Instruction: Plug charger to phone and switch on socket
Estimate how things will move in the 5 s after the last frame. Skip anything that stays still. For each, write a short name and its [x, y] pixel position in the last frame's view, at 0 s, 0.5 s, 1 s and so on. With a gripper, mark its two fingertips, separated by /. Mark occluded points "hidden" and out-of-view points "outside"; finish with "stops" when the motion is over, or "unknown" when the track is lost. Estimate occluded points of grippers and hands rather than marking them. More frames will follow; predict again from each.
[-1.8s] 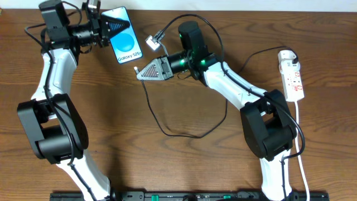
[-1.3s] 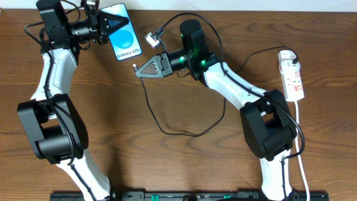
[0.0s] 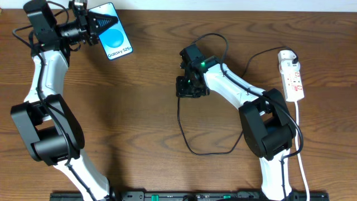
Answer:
blue-screen smartphone: [110, 31] [110, 31] [110, 31] [116, 31] [117, 23] [122, 22] [123, 22] [126, 23] [126, 23] [122, 22] [121, 21]
black charger cable: [231, 109] [229, 108] [226, 106] [232, 105] [224, 97] stops
robot's left gripper: [117, 20]/[117, 19] [117, 20]/[117, 19] [117, 20]/[117, 19] [122, 20]/[122, 20] [122, 11]/[122, 11] [127, 9]/[127, 8] [129, 9]/[129, 9] [132, 10]/[132, 10] [132, 10]/[132, 9] [131, 8]/[131, 8] [124, 5]/[124, 4]
robot's right gripper: [179, 94]/[187, 94] [178, 99]/[181, 100] [170, 93]/[170, 93] [147, 81]/[147, 81] [140, 69]/[140, 69] [140, 69]/[140, 69] [140, 68]/[140, 68] [139, 68]/[139, 68] stops

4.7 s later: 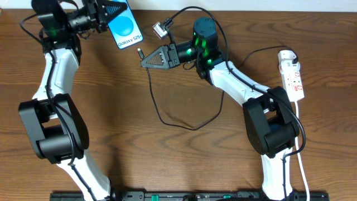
blue-screen smartphone: [120, 21] [121, 21] [123, 21] [125, 22] [126, 22] [127, 22] [128, 22] [128, 23] [130, 25] [132, 29] [137, 45]
black charger cable: [223, 96] [223, 96] [223, 95] [223, 95] [223, 95] [223, 95] [223, 95] [223, 95] [222, 95] [221, 96] [224, 103]
robot's left gripper: [125, 5]/[125, 5] [125, 5]/[125, 5] [129, 6]/[129, 5] [130, 6]/[130, 6] [131, 6]/[131, 6] [134, 7]/[134, 6] [134, 7]/[134, 6] [134, 7]/[134, 6] [136, 7]/[136, 7] [139, 14]/[139, 14] [142, 38]/[142, 38]
robot's right gripper: [141, 66]/[141, 66] [140, 65]/[140, 65] [140, 65]/[140, 65] [140, 65]/[140, 65] [139, 66]/[139, 66] [140, 66]/[140, 66] [142, 64]/[142, 64] [141, 64]/[141, 64] [141, 63]/[141, 63] [150, 64]/[152, 66] [172, 56]/[178, 58]

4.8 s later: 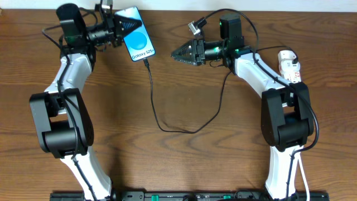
blue-screen smartphone: [135, 34] [139, 63] [140, 76] [145, 80] [144, 84] [142, 85] stops
black charger cable: [221, 99] [228, 110] [230, 115] [233, 117] stops
robot's left gripper: [140, 23]/[140, 23] [142, 56]/[142, 56] [143, 69]/[143, 69] [149, 75]/[149, 75] [146, 79]/[150, 76] [141, 81]/[150, 74] [137, 83]/[150, 73] [132, 85]/[147, 74] [125, 87]/[142, 77] [104, 67]/[120, 55] [89, 71]/[106, 55]
robot's right gripper: [171, 55]/[175, 58] [179, 68]/[190, 69] [190, 61]/[208, 57] [193, 64]/[210, 60] [192, 65]/[210, 60] stops

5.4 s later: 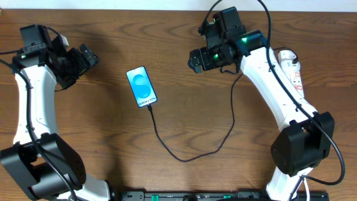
robot's right gripper: [190, 63]/[212, 58] [204, 58]/[226, 55] [228, 53]/[252, 53] [252, 48]/[277, 51] [281, 46]/[305, 52] [306, 50]/[316, 54] [306, 50]/[313, 53] [316, 52]/[321, 54] [324, 52]/[325, 52] [334, 52]/[334, 52] [318, 64]/[318, 64]

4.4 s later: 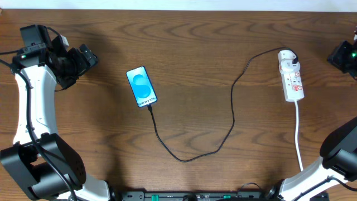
robot's right gripper: [335, 52]/[335, 52] [322, 60]/[322, 60] [310, 67]/[310, 67] [306, 70]/[306, 70] [303, 68]/[303, 68] [302, 68]/[302, 68] [302, 70]/[302, 70] [306, 69]/[306, 69] [310, 69]/[310, 69] [305, 65]/[305, 65] [303, 67]/[303, 67]

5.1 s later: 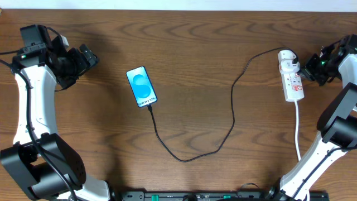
robot's right gripper: [303, 68]/[303, 68] [302, 68]/[302, 68] [302, 70]/[302, 70] [302, 70]/[302, 70] [301, 70]/[301, 70] [312, 63]/[312, 63] [309, 65]/[309, 65] [305, 67]/[305, 67] [310, 67]/[310, 67] [304, 69]/[304, 69] [303, 67]/[303, 67]

